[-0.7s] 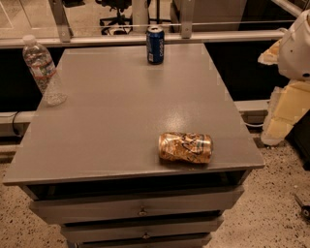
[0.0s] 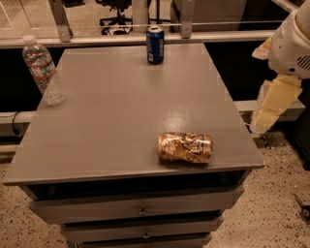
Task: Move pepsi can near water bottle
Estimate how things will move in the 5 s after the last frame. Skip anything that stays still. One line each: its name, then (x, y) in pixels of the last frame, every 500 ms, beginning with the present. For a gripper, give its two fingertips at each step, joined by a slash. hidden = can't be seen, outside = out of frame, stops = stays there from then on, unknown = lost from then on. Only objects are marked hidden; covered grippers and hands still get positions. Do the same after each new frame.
robot gripper with yellow fingers: (256, 130)/(254, 54) (238, 114)/(246, 47) (220, 98)/(237, 40) (203, 83)/(229, 33) (190, 70)/(219, 27) (178, 57)/(210, 21) (166, 52)/(197, 21) (155, 50)/(184, 24) (144, 49)/(170, 27) (142, 47)/(160, 31) (148, 42)/(153, 36)

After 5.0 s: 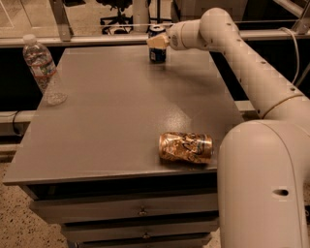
blue Pepsi can: (157, 44) (161, 36) (150, 38) (131, 44) (111, 50) (93, 58) (84, 65) (77, 72) (75, 77) (72, 79) (73, 83)
robot gripper with yellow fingers: (148, 42)/(153, 36) (152, 35)/(157, 28) (140, 37)/(145, 29) (121, 44)/(126, 35) (101, 50)/(108, 41) (83, 58)/(90, 48) (72, 66)/(81, 55) (66, 73)/(75, 62) (64, 78)/(72, 67) (61, 82)/(70, 69) (58, 90)/(77, 60)

